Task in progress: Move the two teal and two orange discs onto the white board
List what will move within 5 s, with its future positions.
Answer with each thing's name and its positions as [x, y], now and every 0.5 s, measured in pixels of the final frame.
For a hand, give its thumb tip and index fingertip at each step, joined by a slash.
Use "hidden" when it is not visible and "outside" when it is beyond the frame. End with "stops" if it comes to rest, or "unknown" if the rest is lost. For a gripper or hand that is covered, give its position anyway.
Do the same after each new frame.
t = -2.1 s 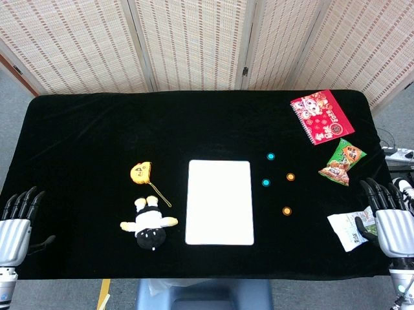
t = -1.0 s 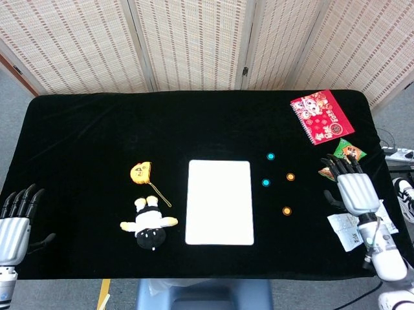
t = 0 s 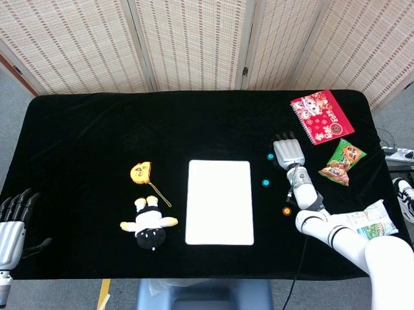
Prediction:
teal disc: [270, 156] [270, 156] [270, 156] [263, 156] [245, 167] [223, 187] hidden [221, 185] stops
right robot hand: [274, 160]/[272, 140] [271, 159]/[269, 146] [271, 159]/[269, 149] [265, 159]/[261, 149] [248, 171]/[242, 159] [226, 190]/[217, 176] [219, 187]/[206, 167] [260, 181]/[250, 161] [272, 188]/[265, 170] [268, 187]/[262, 173] [267, 186]/[261, 173]

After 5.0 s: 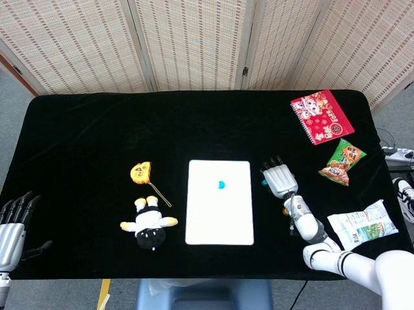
teal disc: [266, 183] [265, 181] [248, 182] [235, 184] [231, 184] stops
orange disc: [287, 211] [287, 211] hidden [287, 211] [287, 211] [287, 211] [287, 211] [287, 211] [287, 211] [286, 211] [274, 208]
right robot hand: [267, 186]/[261, 173] [267, 184]/[261, 173] [251, 187]/[244, 174] [237, 188]/[230, 175] [235, 188]/[227, 174] [245, 189]/[235, 170] [278, 199]/[269, 181] [292, 213]/[285, 197] [288, 214]/[283, 200] [288, 214]/[282, 201] [276, 212]/[269, 200]

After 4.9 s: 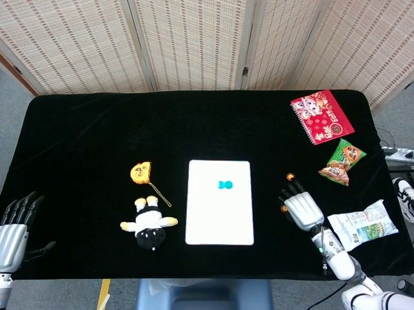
orange disc: [285, 209] [245, 206] [227, 207] [222, 208] stops
orange disc: [290, 177] [290, 177] [290, 177] [290, 177] hidden [290, 177] [290, 177] [290, 177] [281, 179] [253, 191] [233, 205]
right robot hand: [287, 212]/[280, 200] [247, 211]/[237, 198] [230, 211]/[217, 195] [244, 195]/[235, 177] [272, 181]/[266, 163] [286, 180]/[282, 164] [291, 182]/[288, 168] [292, 181]/[288, 169] [283, 183]/[279, 171] [255, 196]/[249, 183] [237, 210]/[227, 195]

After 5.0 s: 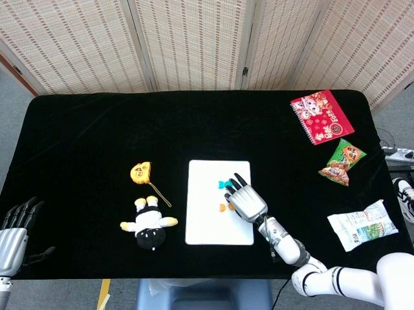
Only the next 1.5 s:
left robot hand: [54, 247]/[43, 201] [56, 247]/[45, 201] [56, 245]/[45, 199] [58, 240]/[48, 194]
right robot hand: [235, 211]/[226, 196] [234, 211]/[224, 197] [246, 204]/[233, 181] [288, 190]/[279, 160]

